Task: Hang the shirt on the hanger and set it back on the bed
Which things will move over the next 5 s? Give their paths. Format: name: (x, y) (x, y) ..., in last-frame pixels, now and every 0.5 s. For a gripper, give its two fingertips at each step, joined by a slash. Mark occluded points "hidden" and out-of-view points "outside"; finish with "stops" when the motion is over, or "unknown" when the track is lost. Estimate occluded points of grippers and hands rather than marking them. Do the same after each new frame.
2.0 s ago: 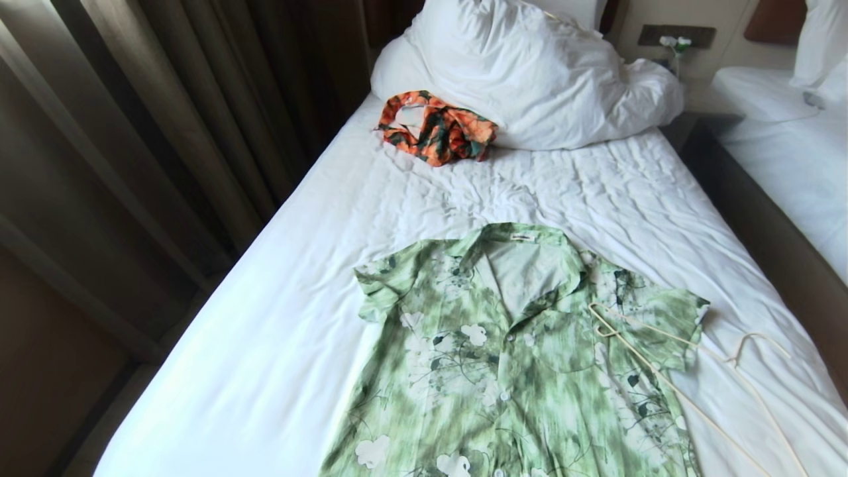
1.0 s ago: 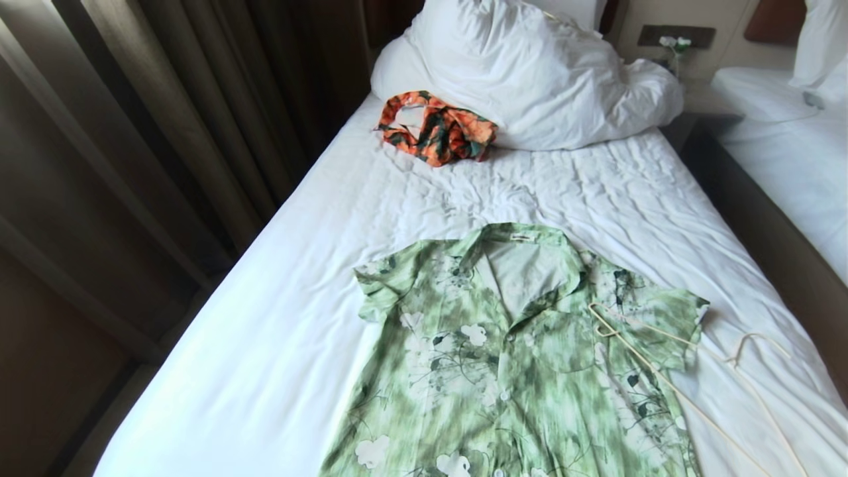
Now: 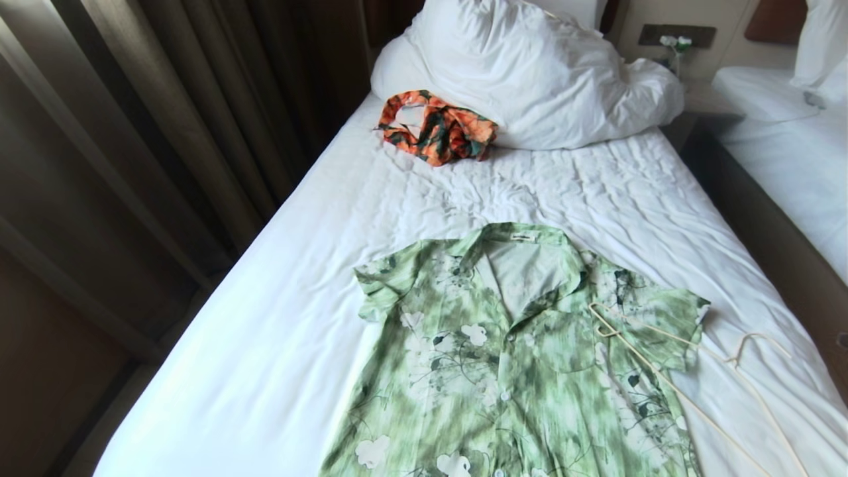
robot's right gripper: (832, 331)/(834, 331) (769, 369)/(770, 370) (801, 410)/(806, 412) (792, 402)/(825, 424) (780, 400)/(805, 424) (776, 396)/(801, 421) (756, 390)/(769, 414) (738, 392)/(752, 410) (717, 393)/(735, 402) (700, 388)/(719, 392) (690, 383)/(709, 384)

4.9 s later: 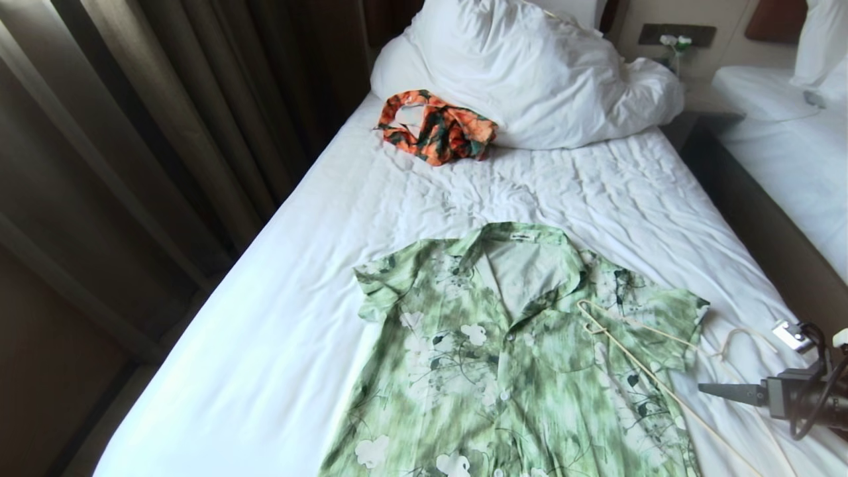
cream wire hanger: (705, 388) (699, 386) (695, 382) (718, 362) (733, 325) (733, 280) (730, 236) (724, 223) (718, 225) stops
robot's left gripper: outside outside outside outside outside outside outside outside outside (256, 385)/(257, 386) (384, 289)/(384, 289)
robot's right gripper: (691, 383)/(709, 384) (693, 384)/(705, 384) (704, 380)/(704, 380) (727, 357)/(728, 357) (767, 314)/(768, 314) (760, 257)/(760, 257) (756, 222)/(756, 221) (751, 215)/(750, 214) (745, 213)/(744, 212) (743, 206)/(742, 205) (743, 206)/(741, 205)

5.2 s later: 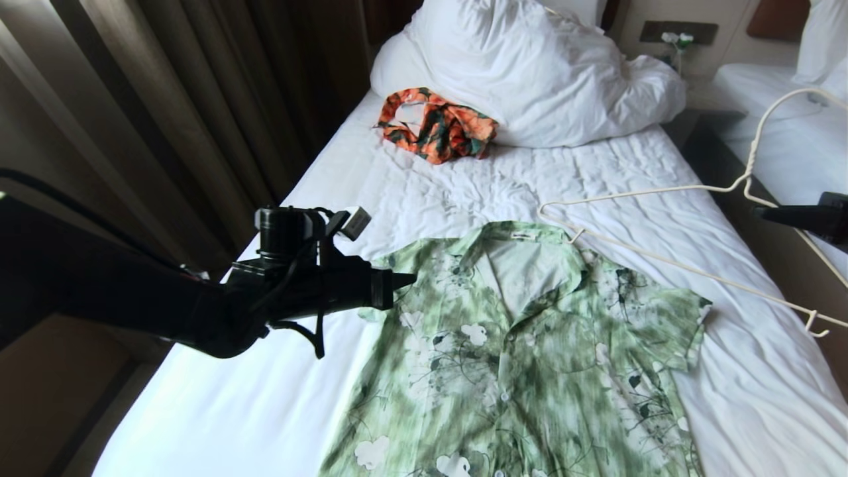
cream wire hanger: (718, 221) (725, 227) (727, 228) (731, 227) (731, 227) (731, 227) (730, 227) (721, 231) (696, 248) (671, 260) (658, 266)
robot's left gripper: (412, 279)/(413, 279) (447, 278)/(452, 279) (445, 261)/(472, 268) (452, 260)/(487, 271) (452, 258)/(490, 271) (463, 263)/(500, 277) (481, 266)/(482, 267) (477, 259)/(478, 259) (474, 245)/(475, 245) (480, 233)/(481, 233) (517, 244)/(518, 244)
robot's right gripper: (744, 207)/(743, 206) (751, 211)/(750, 210) (753, 211)/(752, 211) (758, 209)/(757, 208) (759, 208)/(758, 207) (759, 209)/(758, 208) (757, 209)/(756, 209) (749, 213)/(748, 213) (711, 232)/(711, 231) (682, 247)/(681, 246) (670, 253)/(669, 253)

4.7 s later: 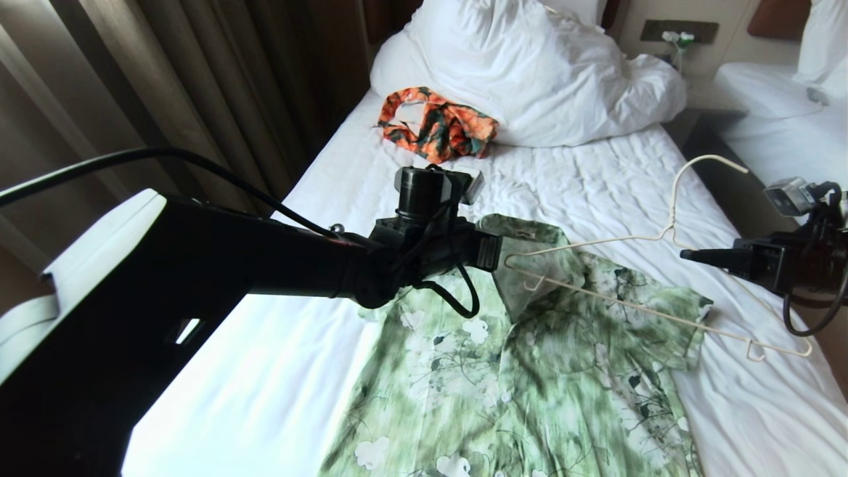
cream wire hanger: (664, 264) (655, 268) (648, 271) (644, 272) (638, 275) (632, 280) (628, 285) stops
green floral shirt: (521, 360) (528, 363) (537, 367) (548, 371) (556, 374) stops
robot's left gripper: (490, 236)/(491, 236) (528, 249)/(529, 249) (586, 251)/(587, 251) (639, 274)/(641, 274) (688, 283)/(689, 283) (699, 320)/(701, 320) (682, 317)/(739, 344) (658, 362)/(738, 410) (626, 383)/(669, 412) (550, 327)/(555, 330) (528, 262)/(574, 287)
robot's right gripper: (676, 250)/(675, 249) (666, 255)/(665, 254) (660, 258)/(659, 257) (663, 256)/(662, 256) (655, 263)/(654, 262) (648, 268)/(647, 267) (643, 273)/(642, 272) stops

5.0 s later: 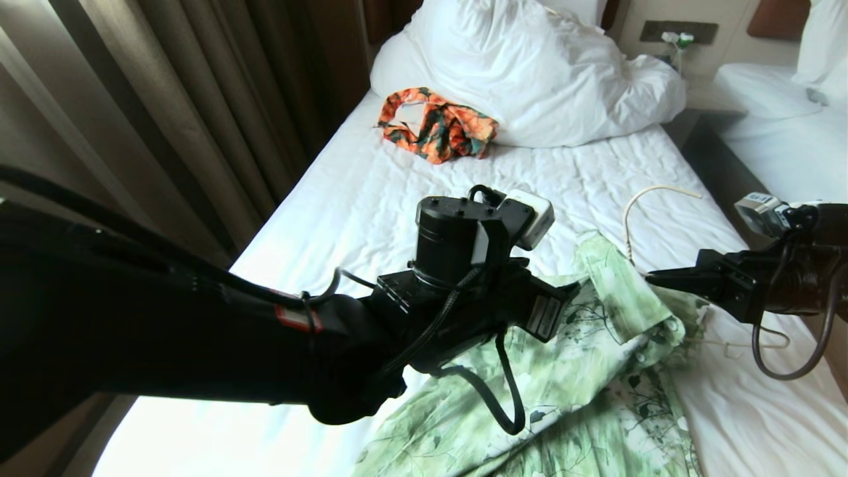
cream wire hanger: (624, 288) (624, 287) (624, 286) (624, 285) (624, 285) (615, 284) (607, 283) (598, 282) (589, 274) (580, 261) (573, 242)
green floral shirt: (556, 378) (556, 378) (556, 378) (556, 378) (556, 378) (556, 378) (555, 379) (554, 379) (551, 376) (549, 370) (546, 363)
robot's left gripper: (528, 262)/(574, 287) (542, 254)/(596, 292) (551, 245)/(608, 285) (563, 258)/(621, 298) (568, 266)/(626, 308) (589, 280)/(613, 298) (597, 287)/(600, 290) (589, 284)/(593, 287) (579, 283)/(583, 285) (573, 270)/(576, 273) (563, 248)/(567, 250)
robot's right gripper: (642, 274)/(641, 273) (643, 272)/(642, 272) (641, 273)/(640, 272) (642, 272)/(641, 271) (641, 271)/(640, 270) (639, 271)/(638, 271) (640, 269)/(639, 268) (659, 259)/(639, 248) (674, 204)/(662, 207) (657, 192)/(657, 192) (643, 240)/(643, 239)

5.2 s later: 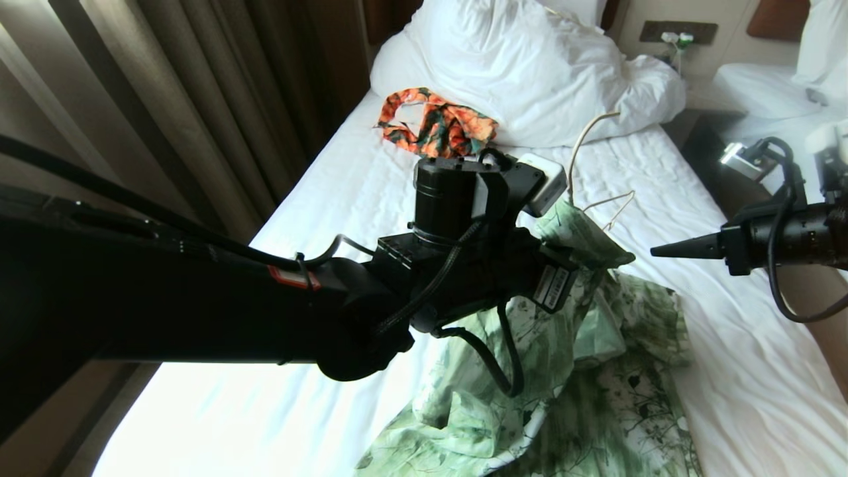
robot's right gripper: (646, 247)/(646, 247) (639, 268)/(643, 266) (605, 277)/(621, 266) (589, 290)/(607, 276) (579, 292)/(596, 280) (581, 283)/(590, 278) (589, 276)/(590, 276) (588, 272)/(588, 272) (572, 287)/(578, 285) (566, 288)/(575, 286) (573, 276)/(573, 276)

